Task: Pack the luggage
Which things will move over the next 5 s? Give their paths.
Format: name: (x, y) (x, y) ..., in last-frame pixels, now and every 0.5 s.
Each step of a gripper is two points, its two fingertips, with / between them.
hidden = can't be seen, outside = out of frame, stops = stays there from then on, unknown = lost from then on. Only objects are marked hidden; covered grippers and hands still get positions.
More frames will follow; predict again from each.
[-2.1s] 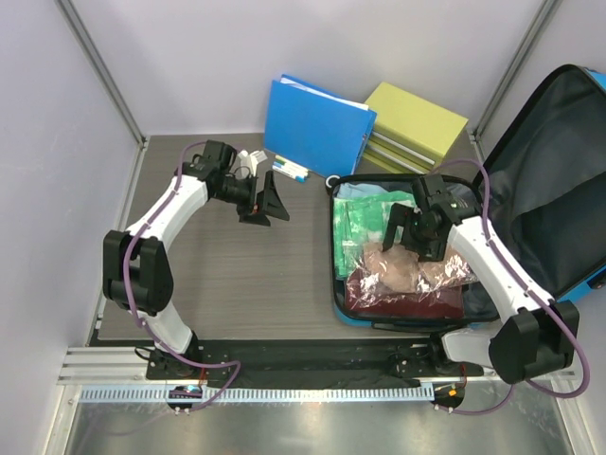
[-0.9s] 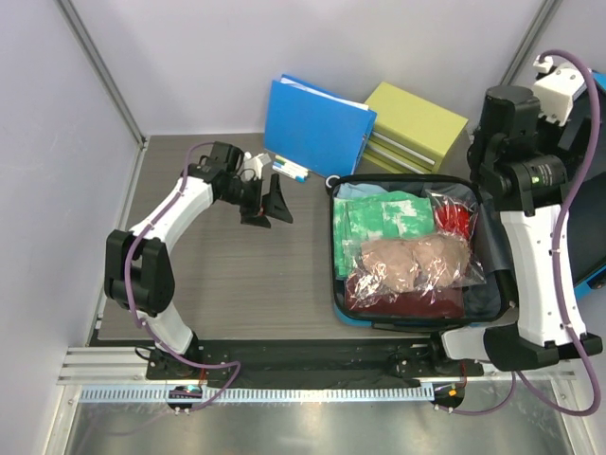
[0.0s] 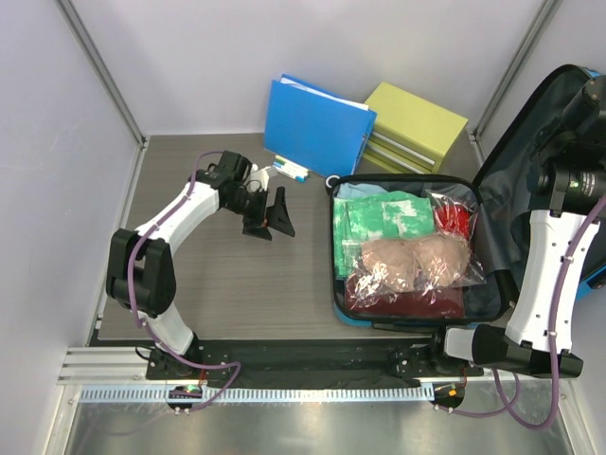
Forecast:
robot's left gripper: (273, 239)/(295, 234) (273, 239)/(295, 234) (273, 239)/(294, 234) (273, 240)/(295, 236) (272, 239)/(294, 235) (271, 243)/(293, 239) (292, 209)/(314, 202) (315, 214)/(338, 209) (314, 220)/(337, 214) (311, 227)/(335, 221) (311, 227)/(335, 222)
robot's right gripper: outside outside outside outside outside (536, 167)/(536, 167) (543, 130)/(584, 150) (600, 173)/outside outside outside outside

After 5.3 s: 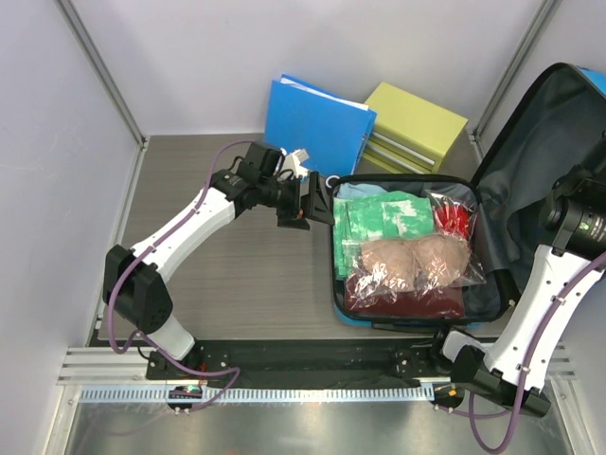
robot's left gripper: (311, 227)/(335, 222) (311, 230)/(334, 224) (310, 230)/(334, 224) (310, 230)/(334, 224) (311, 227)/(335, 221) (327, 186)/(354, 182) (332, 196)/(360, 191) (333, 200)/(360, 195) (332, 206)/(359, 201) (327, 211)/(354, 205) (324, 219)/(351, 214)
robot's right gripper: outside outside (604, 213)/outside (518, 200)/(530, 204) (467, 232)/(467, 232) (483, 184)/(495, 189) (571, 87)/(599, 101) outside outside (601, 104)/outside (521, 143)/(539, 156)

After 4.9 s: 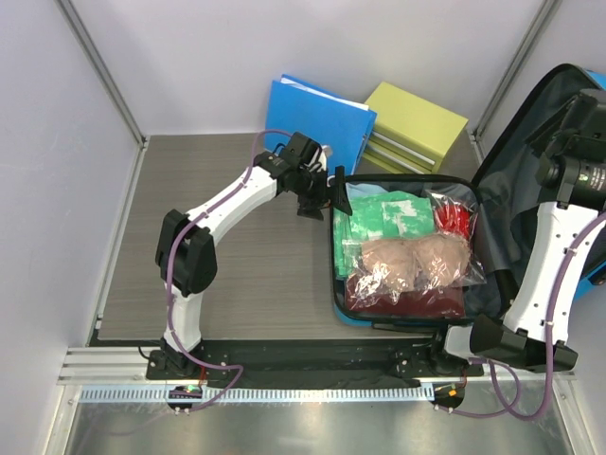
blue fish-print suitcase: (481, 216) (481, 216) (481, 216) (481, 216) (480, 215) (479, 214) (478, 212) (473, 210) (462, 214) (463, 229) (463, 238)
blue folder: (318, 127) (318, 127) (318, 127) (318, 127) (318, 127) (318, 127) (318, 127) (318, 127) (318, 129) (319, 136) (317, 150)
robot's left gripper: (325, 218)/(351, 212) (327, 219)/(353, 213) (343, 207)/(368, 203) (338, 219)/(363, 215) (333, 224)/(358, 221) (327, 231)/(352, 228) (326, 231)/(352, 228) (326, 231)/(352, 229) (326, 231)/(351, 228) (313, 226)/(339, 224) (297, 213)/(323, 208)
robot's right gripper: (543, 134)/(560, 149) (532, 109)/(557, 121) outside outside outside (584, 120)/outside (560, 129)/(580, 148) (534, 132)/(550, 148) (469, 139)/(482, 151) (383, 189)/(397, 199) (360, 206)/(379, 212)

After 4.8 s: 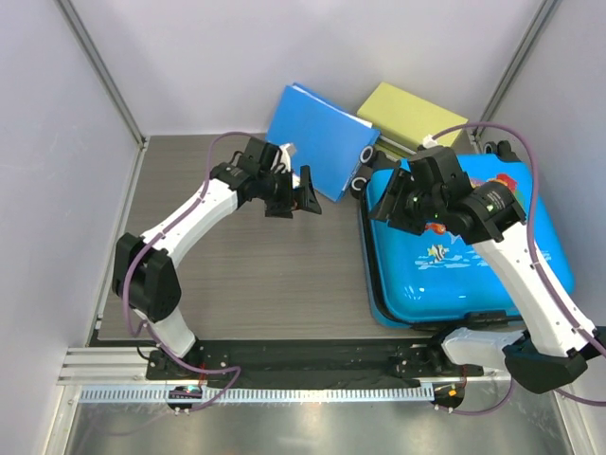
blue fish-print suitcase: (463, 238) (463, 238) (463, 238) (463, 238) (450, 235) (435, 232) (420, 228) (405, 225) (391, 222) (376, 218) (361, 215)
blue folder: (320, 140) (313, 166) (312, 168) (312, 168) (305, 168) (296, 168) (288, 167) (279, 167) (271, 167) (262, 167) (253, 167)
white marker pens: (287, 177) (268, 193) (266, 194) hidden hidden hidden hidden hidden hidden hidden hidden
robot's left gripper: (295, 216)/(321, 211) (298, 209)/(325, 205) (292, 209)/(322, 205) (296, 219)/(325, 215) (281, 223)/(305, 215) (280, 205)/(302, 195) (277, 188)/(298, 176) (271, 189)/(292, 176) (271, 188)/(295, 179) (276, 223)/(301, 215) (256, 224)/(282, 215)
robot's right gripper: (371, 215)/(389, 223) (380, 174)/(408, 182) (445, 131)/(481, 149) (535, 175)/(560, 206) (535, 205)/(558, 237) (529, 209)/(551, 240) (515, 217)/(538, 248) (481, 217)/(505, 244) (468, 214)/(492, 240) (442, 216)/(467, 239) (414, 220)/(442, 239)

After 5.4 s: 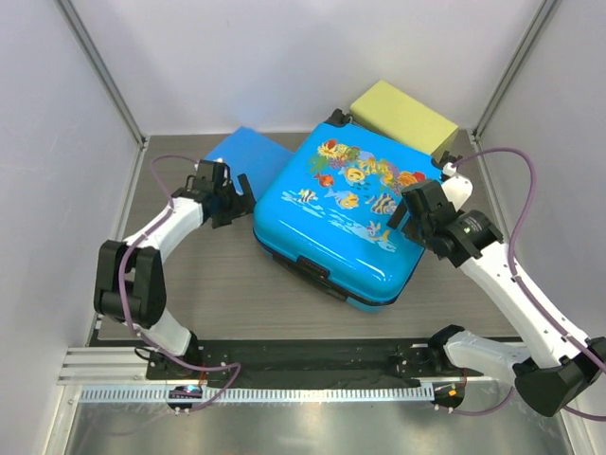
robot's left gripper: (235, 222)/(261, 211) (209, 238)/(239, 225) (208, 259)/(238, 246) (276, 289)/(310, 285) (257, 283)/(290, 277) (258, 284)/(290, 278) (257, 282)/(288, 275) (240, 276)/(271, 267) (234, 290)/(265, 287) (231, 294)/(264, 291) (226, 276)/(261, 273)
robot's right gripper: (393, 224)/(423, 239) (383, 223)/(417, 237) (434, 182)/(461, 206) (474, 171)/(486, 199) (436, 155)/(452, 180) (434, 160)/(453, 182) (435, 166)/(450, 181) (435, 179)/(446, 191) (428, 204)/(437, 218) (439, 222)/(447, 238) (442, 220)/(450, 237)

